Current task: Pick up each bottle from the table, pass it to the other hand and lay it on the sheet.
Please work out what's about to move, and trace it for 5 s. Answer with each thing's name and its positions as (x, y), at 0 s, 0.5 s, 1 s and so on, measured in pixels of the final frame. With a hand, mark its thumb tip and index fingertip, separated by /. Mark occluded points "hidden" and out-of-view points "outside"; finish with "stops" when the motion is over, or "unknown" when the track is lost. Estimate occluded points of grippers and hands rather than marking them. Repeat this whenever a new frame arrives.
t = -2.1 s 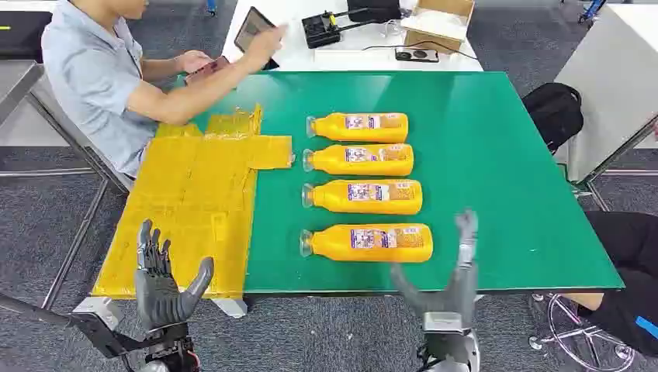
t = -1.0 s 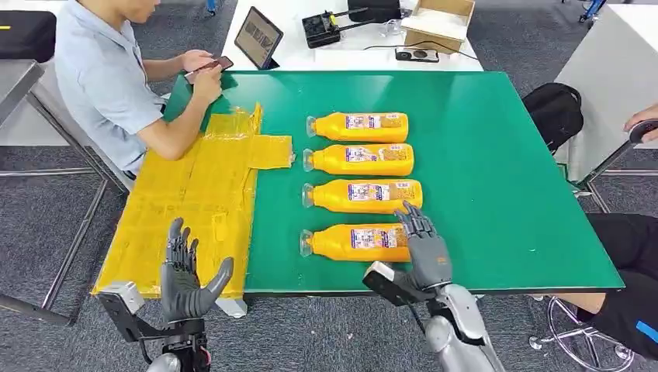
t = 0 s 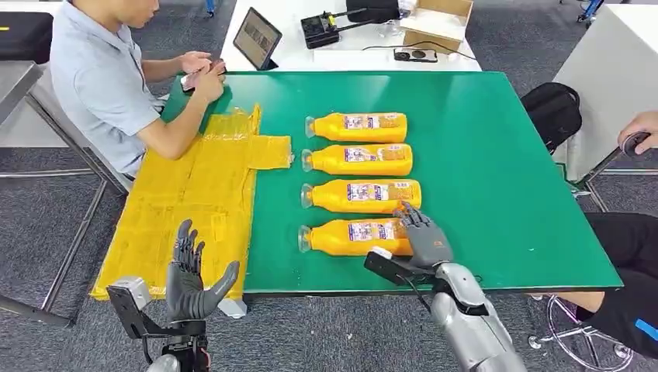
orange detergent bottle: (367, 237) (353, 232) (338, 226) (324, 220) (265, 231) (226, 265) (222, 252) (209, 249) (197, 235) (187, 222) (181, 211)
left robot hand: (235, 263)/(188, 220) (247, 271)/(201, 224) (259, 280)/(215, 228) (271, 288)/(228, 232) (301, 289)/(263, 238) (281, 277)/(247, 213) (271, 270)/(247, 218) (244, 267)/(220, 223) (219, 256)/(188, 217) (202, 244)/(174, 205) (198, 233)/(188, 188)
right robot hand: (378, 258)/(396, 211) (368, 258)/(386, 211) (357, 258)/(377, 211) (347, 258)/(367, 212) (301, 267)/(318, 212) (269, 303)/(267, 243) (255, 311)/(257, 242) (298, 344)/(307, 264) (350, 336)/(350, 262) (380, 324)/(374, 255) (377, 308)/(367, 242)
human hand on the left: (210, 68)/(222, 62) (208, 68)/(220, 63) (207, 69)/(218, 65) (206, 70)/(216, 67) (210, 70)/(218, 65) (215, 72)/(225, 70) (226, 68)/(237, 65) (259, 62)/(267, 58) stops
human hand on the right: (636, 151)/(620, 143) (642, 166)/(629, 156) (647, 181)/(638, 170) (652, 195)/(647, 183) outside outside outside outside outside (638, 254)/(629, 264) (603, 231)/(581, 235)

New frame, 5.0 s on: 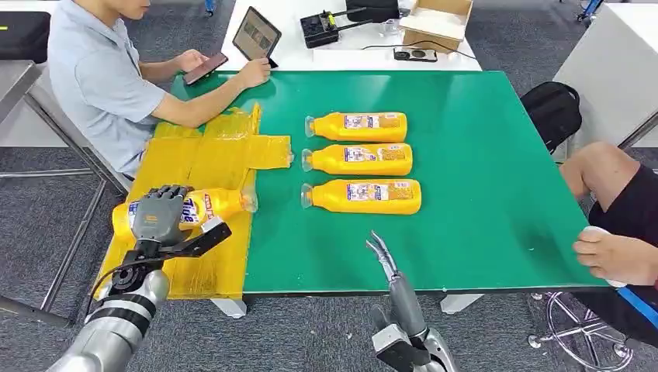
orange detergent bottle: (181, 211) (189, 218) (191, 219) (191, 219) (191, 218) (191, 210) (206, 124) stops
orange detergent bottle: (364, 196) (364, 196) (370, 205) (379, 242) (379, 248) (379, 246) (379, 247) (374, 237) (368, 228) (359, 235) (350, 241)
left robot hand: (197, 232)/(187, 188) (199, 238)/(201, 195) (205, 243)/(202, 185) (211, 236)/(199, 176) (208, 208)/(148, 157) (198, 227)/(121, 173) (206, 231)/(130, 176) (216, 229)/(148, 172) (218, 227)/(156, 171) (233, 247)/(177, 193) (257, 272)/(209, 217)
right robot hand: (376, 308)/(367, 242) (382, 308)/(373, 243) (387, 302)/(377, 240) (372, 303)/(383, 234) (353, 292)/(372, 227) (386, 282)/(406, 222) (389, 273)/(409, 218) (384, 259)/(402, 211) (386, 252)/(397, 211) (386, 264)/(391, 223) (377, 276)/(385, 232)
human hand on the left: (262, 64)/(268, 59) (279, 62)/(285, 56) (309, 202)/(325, 194) (307, 247)/(331, 240) (262, 198)/(284, 187) (171, 216)/(209, 212) (188, 131)/(219, 119) (194, 121)/(225, 110) (197, 106)/(218, 96) (192, 92)/(201, 83) (197, 103)/(206, 93)
middle human hand: (208, 59)/(202, 70) (210, 61)/(202, 71) (211, 71)/(212, 64) (207, 70)/(213, 63) (210, 62)/(204, 71) (210, 61)/(213, 70) (209, 61)/(211, 71) (204, 53)/(206, 64) (204, 48)/(207, 58) (211, 58)/(216, 64) (203, 73)/(207, 78)
human hand on the right: (601, 232)/(580, 236) (631, 215)/(593, 221) (647, 194)/(628, 204) outside (646, 124)/(631, 111) (627, 129)/(613, 118) (613, 136)/(599, 126) (608, 146)/(595, 136) (610, 151)/(595, 143) (627, 145)/(608, 147) (642, 145)/(620, 156)

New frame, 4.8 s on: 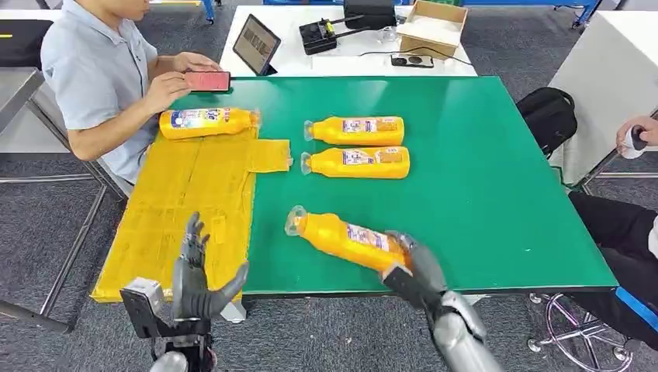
orange detergent bottle: (353, 243) (347, 238) (336, 239) (308, 255) (284, 271) (274, 274) (267, 270) (247, 261) (208, 235) (217, 224) (207, 229)
orange detergent bottle: (358, 162) (359, 161) (360, 160) (360, 160) (360, 160) (361, 169) (368, 200) (372, 227) (372, 239) stops
crumpled white tissue: hidden hidden hidden hidden hidden hidden hidden hidden (180, 53) (184, 44) (184, 38)
left robot hand: (247, 265)/(196, 214) (269, 279)/(222, 220) (289, 298)/(249, 230) (302, 320)/(274, 240) (306, 313)/(287, 230) (308, 297)/(282, 224) (304, 291)/(281, 233) (286, 276)/(261, 235) (242, 248)/(210, 215) (232, 248)/(213, 203) (223, 250)/(220, 205)
right robot hand: (382, 275)/(387, 233) (371, 277)/(384, 230) (357, 280)/(376, 229) (333, 290)/(348, 237) (308, 300)/(315, 245) (303, 307)/(298, 249) (294, 311)/(299, 244) (299, 306)/(310, 234) (334, 283)/(337, 218) (338, 278)/(332, 215) (331, 275)/(320, 218)
human hand on the left: (186, 91)/(192, 82) (210, 116)/(223, 105) (245, 145)/(262, 134) (295, 174)/(310, 166) (302, 173)/(316, 163) (305, 180)/(322, 168) (305, 206)/(326, 197) (308, 216)/(332, 207) (282, 150)/(300, 140) (184, 47)/(191, 44) (183, 40)/(192, 39)
middle human hand: (216, 68)/(222, 71) (189, 79)/(190, 86) (169, 88)/(165, 98) (168, 90)/(163, 98) (170, 88)/(164, 97) outside outside outside (183, 45)/(183, 54) (182, 39)/(190, 38) (180, 33)/(189, 32)
human hand on the right: (640, 137)/(619, 147) (645, 154)/(622, 166) (649, 180)/(628, 191) (653, 215)/(638, 225) (655, 224)/(640, 234) (656, 224)/(643, 235) (655, 204)/(645, 216) (655, 188)/(647, 202) (650, 201)/(640, 215) (627, 245)/(604, 258) (608, 246)/(583, 254)

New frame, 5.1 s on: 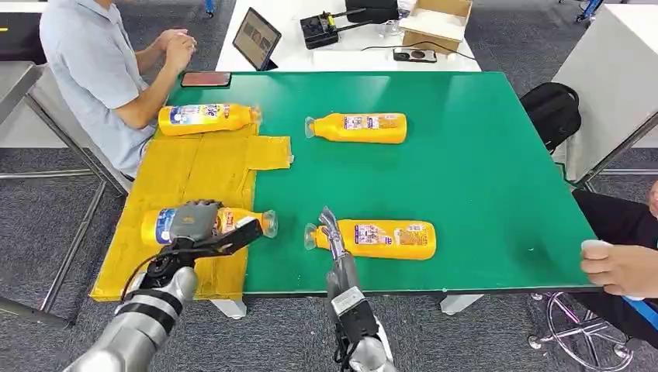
orange detergent bottle: (206, 226) (207, 219) (213, 219) (213, 219) (213, 219) (213, 219) (213, 219) (213, 219) (213, 219) (197, 173) (191, 148)
crumpled white tissue: (183, 37) (180, 34) (184, 24) (189, 33) (192, 5) hidden hidden hidden hidden (192, 48) (191, 48)
left robot hand: (222, 248)/(219, 202) (222, 242)/(225, 192) (228, 248)/(228, 188) (197, 183)/(143, 140) (160, 216)/(78, 177) (166, 221)/(79, 177) (169, 223)/(85, 178) (172, 224)/(90, 179) (176, 226)/(96, 180) (187, 222)/(110, 172) (196, 220)/(122, 168)
right robot hand: (331, 274)/(320, 218) (329, 272)/(318, 219) (325, 271)/(311, 223) (313, 276)/(315, 217) (322, 315)/(329, 247) (358, 298)/(359, 239) (370, 289)/(373, 232) (382, 280)/(387, 224) (394, 271)/(401, 217) (385, 268)/(399, 213) (381, 263)/(400, 209)
human hand on the left: (183, 39)/(192, 38) (174, 36)/(185, 34) (213, 3)/(225, 0) (287, 13)/(298, 15) (195, 5)/(205, 0) (189, 9)/(200, 9) (190, 17)/(201, 20) (190, 26)/(202, 30) (190, 34)/(203, 41) (180, 127)/(205, 118) (179, 91)/(198, 87)
middle human hand: (180, 32)/(188, 31) (178, 26)/(193, 32) (180, 12)/(188, 30) (188, 27)/(195, 41) (183, 7)/(191, 11) (193, 16)/(200, 24) (192, 24)/(201, 32) (191, 32)/(201, 41) (190, 40)/(202, 49) stops
human hand on the right: (608, 245)/(582, 253) (632, 228)/(615, 235) (654, 189)/(646, 201) outside outside outside outside outside (628, 137)/(615, 122) (615, 140)/(600, 127) (608, 145)/(595, 133)

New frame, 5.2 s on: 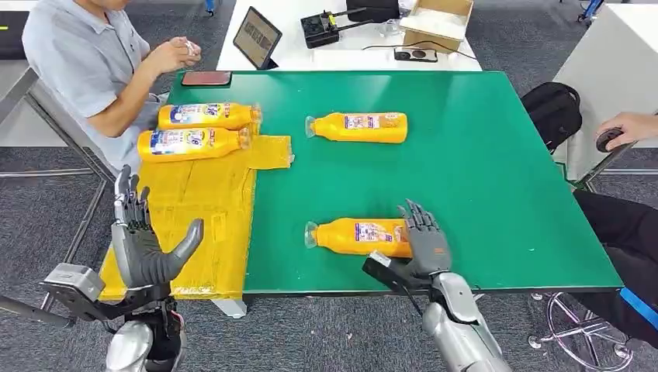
orange detergent bottle: (372, 237) (367, 223) (356, 227) (346, 232) (346, 224) (323, 225) (253, 242) (248, 244) (249, 245) (244, 238) (228, 217)
left robot hand: (198, 220)/(126, 166) (199, 218)/(130, 164) (211, 218)/(149, 166) (232, 228)/(181, 178) (272, 267)/(240, 214) (286, 282)/(254, 221) (291, 275)/(261, 213) (280, 263)/(253, 206) (282, 265)/(261, 214) (272, 257)/(258, 211) (243, 235)/(236, 190)
right robot hand: (380, 261)/(400, 208) (383, 252)/(392, 208) (376, 257)/(384, 216) (369, 263)/(378, 223) (366, 261)/(381, 217) (348, 265)/(362, 219) (291, 286)/(298, 227) (279, 285)/(287, 232) (274, 296)/(286, 232) (279, 301)/(288, 230) (298, 297)/(297, 227)
human hand on the left: (181, 42)/(192, 45) (184, 48)/(192, 50) (183, 47)/(190, 43) (182, 46)/(189, 37) (183, 50)/(192, 49) (173, 46)/(182, 46) (142, 4)/(148, 0) (140, 2)/(147, 0) (167, 23)/(177, 28) (209, 52)/(222, 57) (270, 94)/(289, 87)
human hand on the right: (607, 147)/(596, 136) (602, 153)/(592, 139) (618, 146)/(601, 141) (637, 138)/(615, 145) (651, 146)/(634, 163) (654, 189)/(648, 203) (656, 208)/(651, 219) (655, 209)/(648, 224) (652, 210)/(640, 218) (649, 216)/(632, 219) (643, 230)/(623, 233)

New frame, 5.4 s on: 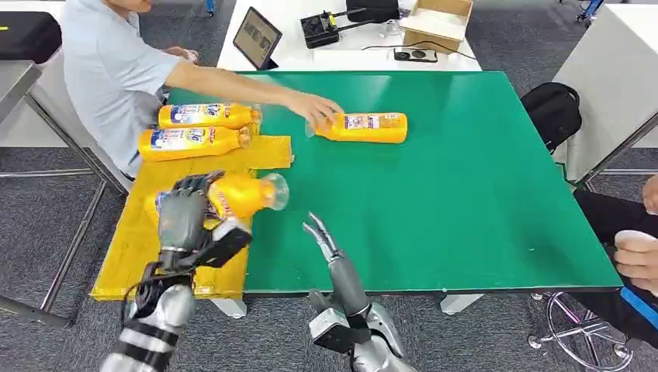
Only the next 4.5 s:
orange detergent bottle: (216, 199) (218, 202) (229, 210) (236, 219) (236, 219) (207, 190) (198, 175) stops
orange detergent bottle: (359, 127) (370, 139) (370, 198) (374, 233) (375, 234) (375, 234) (375, 234) (375, 233) (374, 231) (368, 224)
crumpled white tissue: (192, 54) hidden hidden hidden hidden hidden (189, 47) stops
left robot hand: (221, 218)/(218, 174) (228, 223)/(232, 183) (238, 235)/(243, 184) (259, 237)/(254, 181) (248, 208)/(209, 156) (206, 223)/(144, 174) (196, 229)/(130, 181) (205, 228)/(142, 181) (214, 225)/(156, 181) (217, 223)/(163, 181)
right robot hand: (313, 294)/(304, 225) (302, 289)/(287, 221) (304, 286)/(288, 219) (303, 284)/(292, 218) (285, 313)/(287, 241) (363, 294)/(366, 233) (396, 278)/(400, 224) (391, 267)/(402, 214) (382, 255)/(400, 203) (378, 245)/(396, 192)
human hand on the left: (320, 126)/(342, 112) (341, 143)/(366, 128) (334, 199)/(364, 185) (328, 228)/(356, 214) (302, 205)/(324, 191) (206, 193)/(239, 181) (179, 70)/(196, 71) (180, 44)/(192, 47) (183, 49)/(194, 51) (184, 52)/(195, 56)
middle human hand: (188, 50)/(197, 58) outside outside outside outside (182, 72)/(197, 65) (190, 40)/(197, 50) (188, 31)/(195, 44) (183, 31)/(192, 43) (183, 34)/(193, 46)
human hand on the right: (638, 240)/(616, 244) (613, 229)/(588, 235) (642, 202)/(630, 214) (656, 183)/(648, 194) (653, 138)/(644, 134) (645, 133)/(634, 119) (633, 134)/(621, 120) (615, 140)/(603, 126) (598, 148)/(588, 135) (594, 156)/(585, 143)

